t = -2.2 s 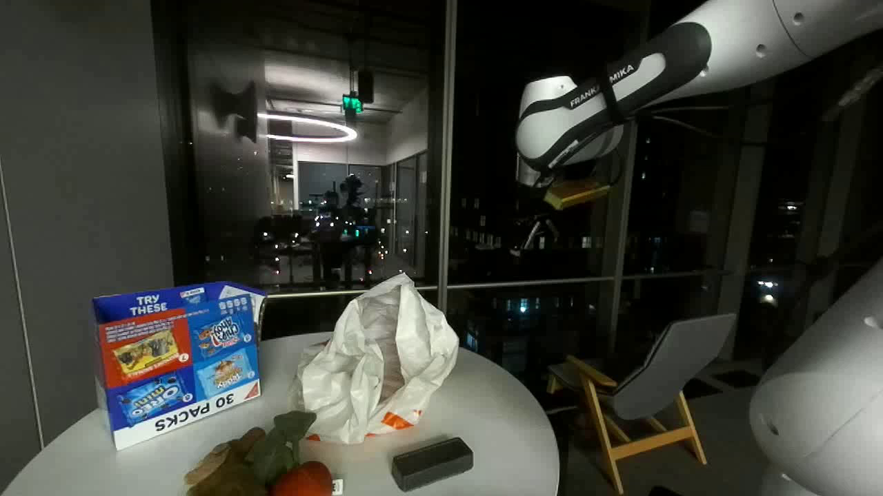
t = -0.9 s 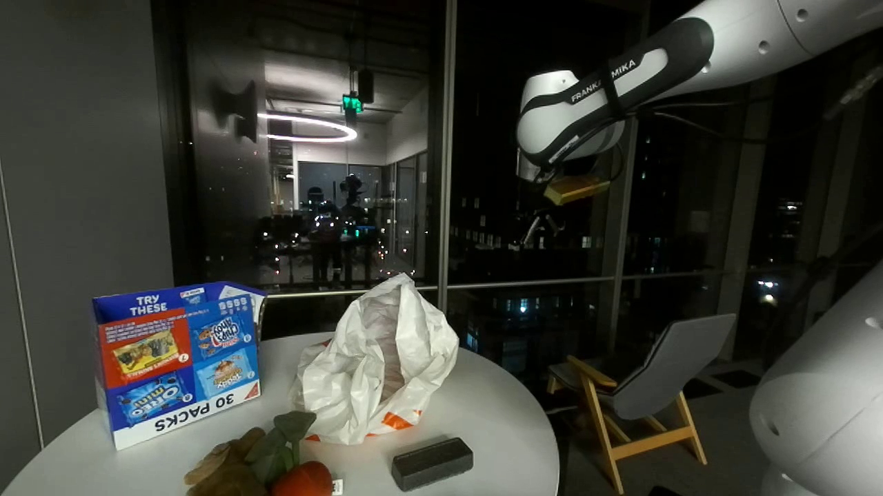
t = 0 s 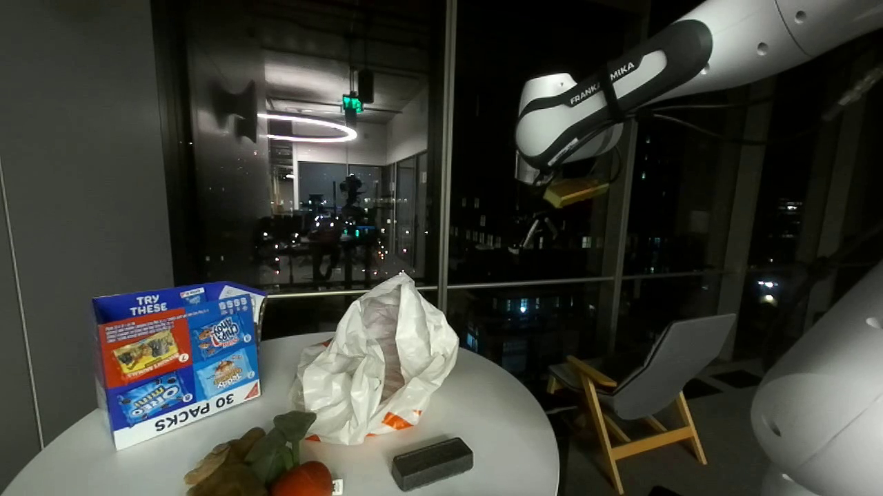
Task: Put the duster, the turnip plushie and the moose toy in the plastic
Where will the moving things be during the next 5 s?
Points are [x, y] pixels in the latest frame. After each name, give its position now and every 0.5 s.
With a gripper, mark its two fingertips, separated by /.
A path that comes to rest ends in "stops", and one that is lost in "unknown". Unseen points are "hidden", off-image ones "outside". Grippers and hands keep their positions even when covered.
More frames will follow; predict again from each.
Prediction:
gripper: [545, 250]/[518, 262] [481, 287]/[461, 305] [442, 301]/[434, 319] [433, 299]/[436, 314] [412, 313]/[415, 332] [404, 322]/[407, 341] [399, 383]/[405, 407] [419, 425]/[425, 456] [432, 430]/[440, 463] [439, 438]/[460, 467] [444, 448]/[473, 473]

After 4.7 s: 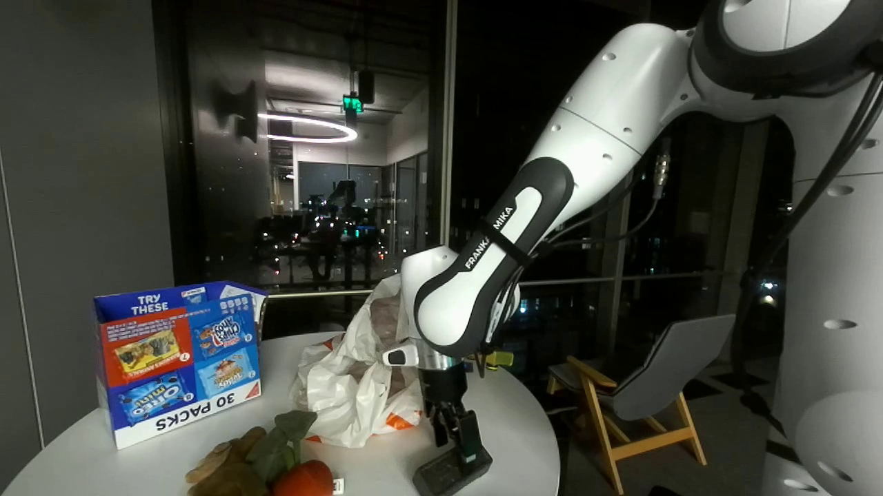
black rectangular duster: [453, 470] [442, 456] [441, 454] [442, 443] [437, 385] [426, 348] [411, 337] [393, 337] [375, 363] [362, 376] [362, 376]
gripper: [443, 443]/[468, 470] [446, 454]/[468, 472] [452, 459]/[461, 469] [455, 452]/[463, 464] [444, 387]/[449, 401] [445, 335]/[445, 348] [427, 337]/[425, 348] [405, 337]/[402, 350] [398, 343]/[394, 369] [421, 356]/[422, 389] [426, 382]/[443, 419]

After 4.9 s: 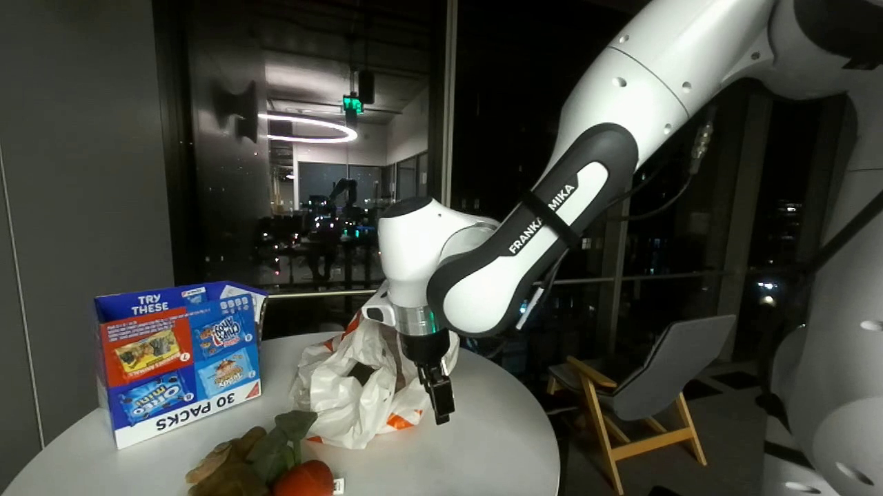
gripper: [425, 381]/[441, 418] [423, 387]/[443, 423] [354, 396]/[381, 426] [354, 356]/[390, 380] [301, 336]/[347, 355] [255, 360]/[297, 385] [238, 411]/[287, 427] [263, 435]/[314, 437] [269, 453]/[318, 451] [271, 461]/[312, 460] [281, 462]/[297, 463]

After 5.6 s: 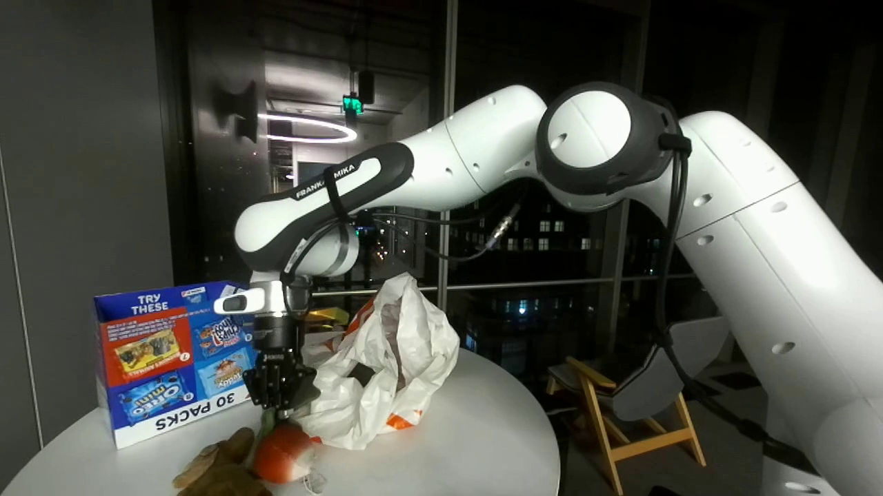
red turnip plushie with green leaves: [284, 435] [276, 367] [316, 351] [362, 338] [409, 327] [450, 317] [412, 332] [379, 350] [369, 380] hidden hidden
gripper: [277, 431]/[283, 432] [275, 354]/[280, 357] [315, 331]/[318, 336] [386, 342]/[387, 347] [437, 341]/[436, 346] [449, 306]/[448, 311] [404, 306]/[403, 312] [357, 334]/[357, 343] [338, 356]/[339, 385] [348, 341]/[359, 375] [322, 350]/[348, 382]

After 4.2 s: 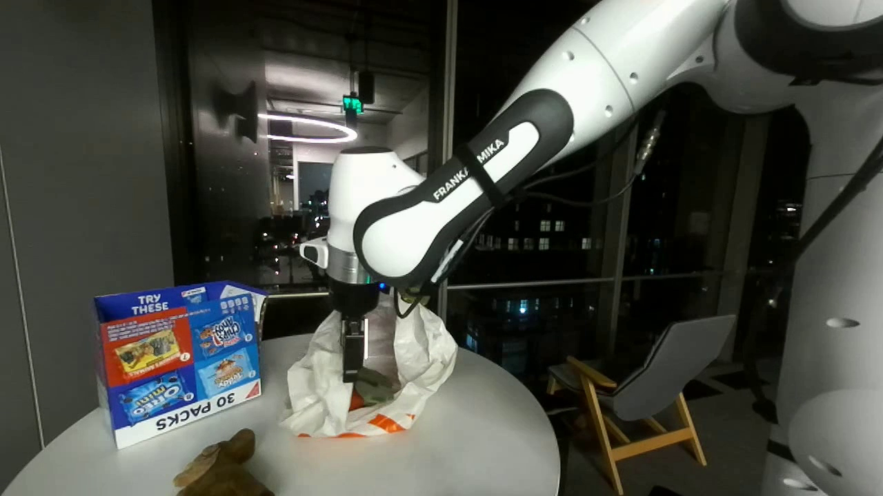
brown plush moose: [222, 475] [222, 475] [222, 475] [222, 475] [222, 475] [222, 475] [221, 476] [217, 478] [213, 480] [203, 465] [199, 416]
gripper: [348, 344]/[350, 378] [333, 346]/[352, 379] [321, 356]/[350, 387] [279, 384]/[321, 408] [228, 410]/[282, 424] [212, 457]/[278, 452] [219, 483]/[287, 466] outside/[250, 483] [207, 491]/[228, 486] [209, 474]/[218, 472] [197, 398]/[205, 399]

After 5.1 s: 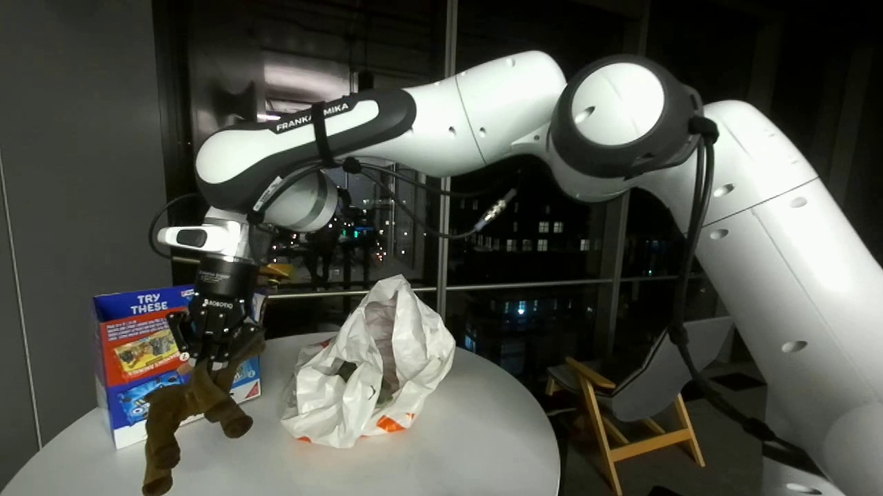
brown plush moose: [199, 400] [215, 388] [284, 405] [386, 449] [436, 403] [437, 324] [406, 301] [372, 316] [350, 347] [378, 412] [382, 420]
gripper: [202, 385]/[210, 386] [223, 370]/[229, 373] [292, 391]/[295, 396] [377, 452]/[380, 459] [428, 394]/[429, 400] [444, 310]/[445, 315] [400, 284]/[401, 288] [350, 328]/[351, 332] [317, 347]/[324, 363] [298, 339]/[318, 375] [305, 392]/[327, 430]

